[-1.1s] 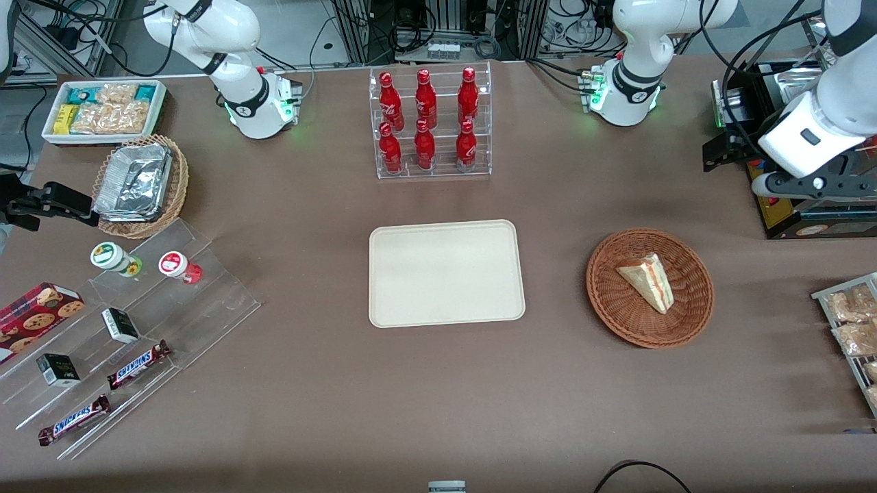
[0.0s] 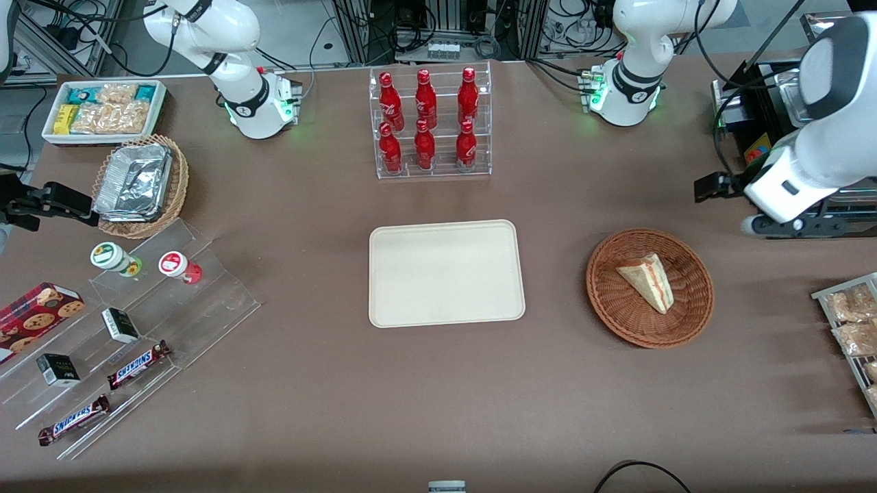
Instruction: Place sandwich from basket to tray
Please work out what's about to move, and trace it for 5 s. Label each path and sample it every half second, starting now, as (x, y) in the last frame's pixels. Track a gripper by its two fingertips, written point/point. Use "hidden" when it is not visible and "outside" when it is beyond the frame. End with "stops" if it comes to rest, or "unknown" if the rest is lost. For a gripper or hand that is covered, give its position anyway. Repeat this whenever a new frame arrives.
triangular sandwich: (648, 281) (648, 281) (648, 281) (648, 281) (648, 281) (648, 281) (648, 280) (642, 274) (584, 268) (510, 264) (461, 267)
gripper: (698, 198)/(748, 199) (672, 226)/(716, 223) (652, 248)/(691, 236) (646, 269)/(677, 248) (639, 279)/(666, 256) (632, 282)/(659, 259) (636, 275)/(653, 261) (636, 259)/(645, 254) (576, 246)/(582, 244) (501, 240)/(508, 239) (459, 248)/(465, 247)

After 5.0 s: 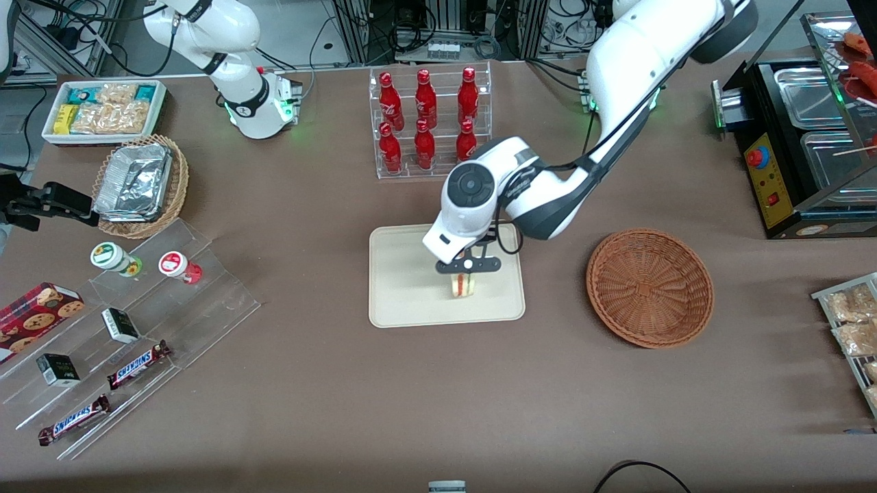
gripper: (460, 247)/(467, 247) (452, 252)/(458, 252) (453, 257)/(459, 257) (445, 259)/(463, 257) (439, 259)/(479, 254) (501, 262)/(546, 256) (542, 263)/(589, 257) (583, 247)/(632, 244) (646, 227)/(697, 229) (684, 192)/(738, 193) (708, 149)/(763, 148)

